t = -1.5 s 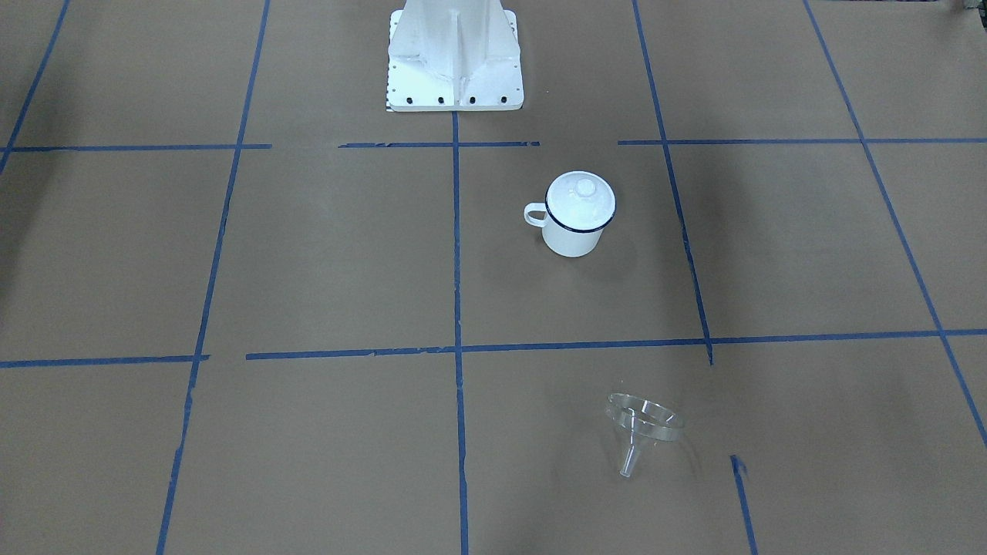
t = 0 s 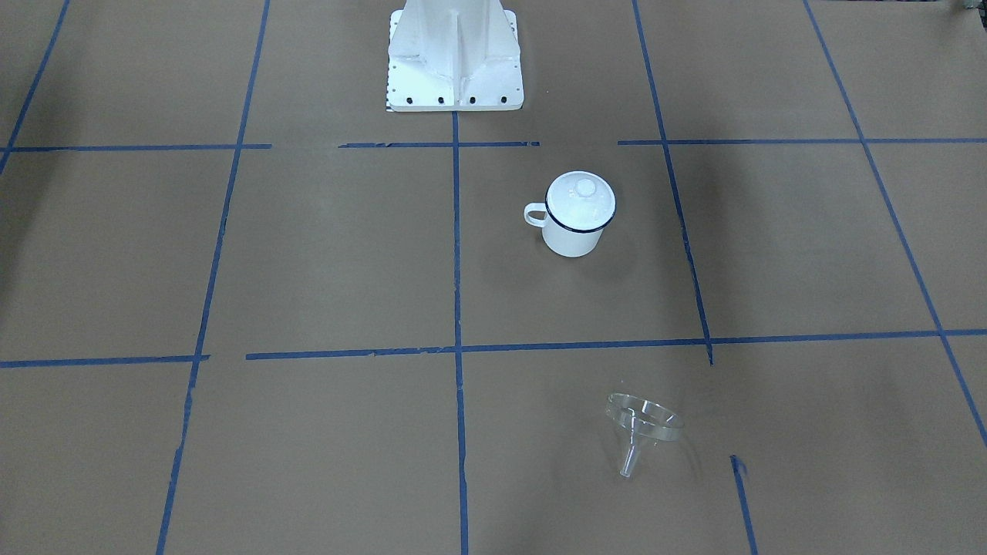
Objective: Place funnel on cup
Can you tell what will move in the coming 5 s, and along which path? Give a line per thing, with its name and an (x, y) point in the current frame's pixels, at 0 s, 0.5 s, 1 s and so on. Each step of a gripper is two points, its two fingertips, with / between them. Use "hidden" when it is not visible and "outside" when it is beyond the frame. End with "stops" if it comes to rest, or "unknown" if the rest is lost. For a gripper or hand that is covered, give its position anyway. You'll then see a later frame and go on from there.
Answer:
robot's left gripper: outside outside (985, 198)/(928, 201) (836, 165)/(782, 171) (752, 122)/(699, 128) (672, 102)/(621, 119) (613, 136)/(565, 157) (610, 164)/(565, 181) (610, 180)/(570, 194) (605, 185)/(568, 197) (598, 188)/(572, 197)

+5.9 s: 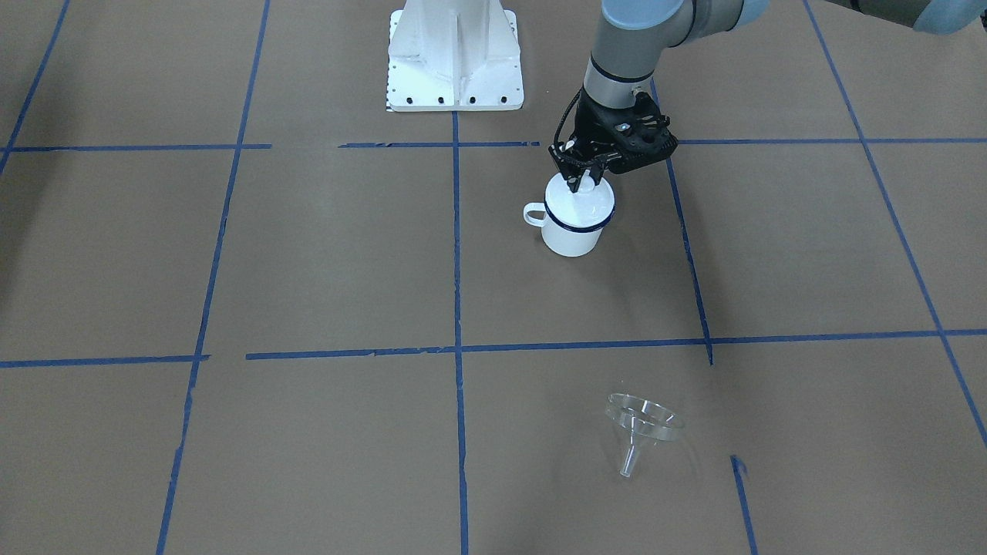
white round lid with knob: (580, 197) (626, 190) (709, 185) (743, 189) (705, 194) (667, 199) (656, 202) stops
robot's left gripper: (591, 184)/(572, 190) (626, 174)/(607, 181) (727, 160)/(706, 166) (760, 179)/(741, 184) (701, 188)/(685, 193) (671, 187)/(655, 192) (672, 191)/(646, 200) (707, 193)/(667, 210) (700, 256)/(673, 285) (682, 345)/(678, 377) (671, 392)/(678, 426)

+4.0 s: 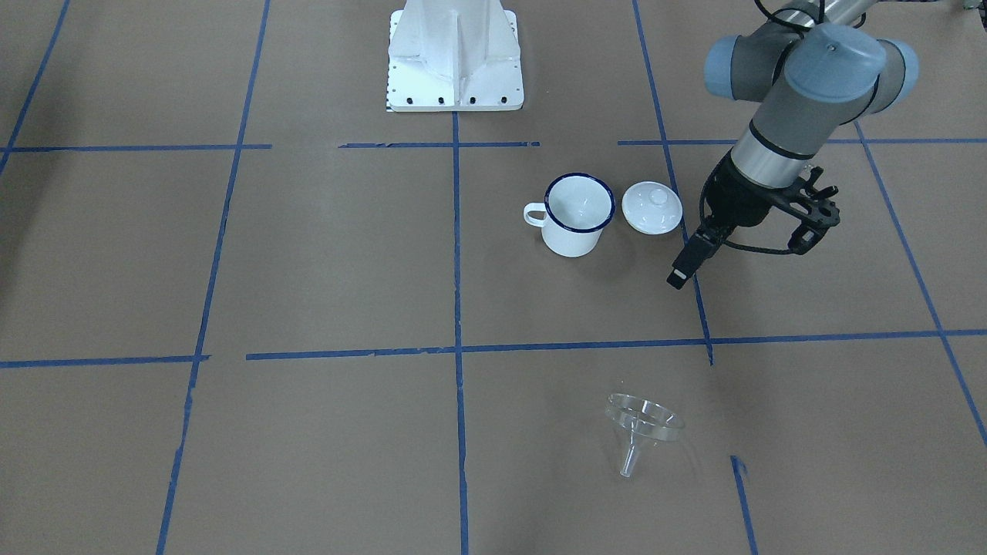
clear funnel: (640, 427) (640, 427) (640, 427) (639, 426) (635, 421) (633, 391) (634, 302) (626, 228) (614, 162) (604, 156) (594, 174)
robot's left gripper: (700, 257)/(673, 286) (682, 346)/(678, 378) (671, 392)/(678, 427) (658, 419)/(667, 453) (650, 437)/(654, 454) (629, 427)/(629, 429) (611, 337)/(611, 340) (623, 228)/(621, 230) (587, 167)/(585, 169) (577, 174)/(574, 176) (574, 203)/(572, 204)

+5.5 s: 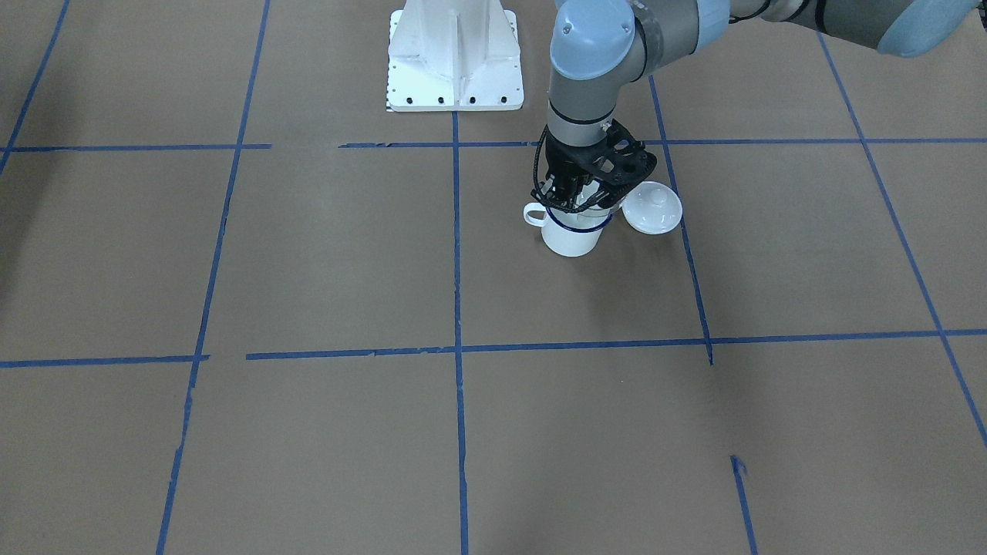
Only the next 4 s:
robot's left gripper: (566, 209)/(564, 211) (561, 208)/(559, 210) (558, 215)/(556, 216) (559, 215)/(555, 218) (603, 215)/(560, 240) (785, 247)/(724, 263) outside/(953, 222) outside outside

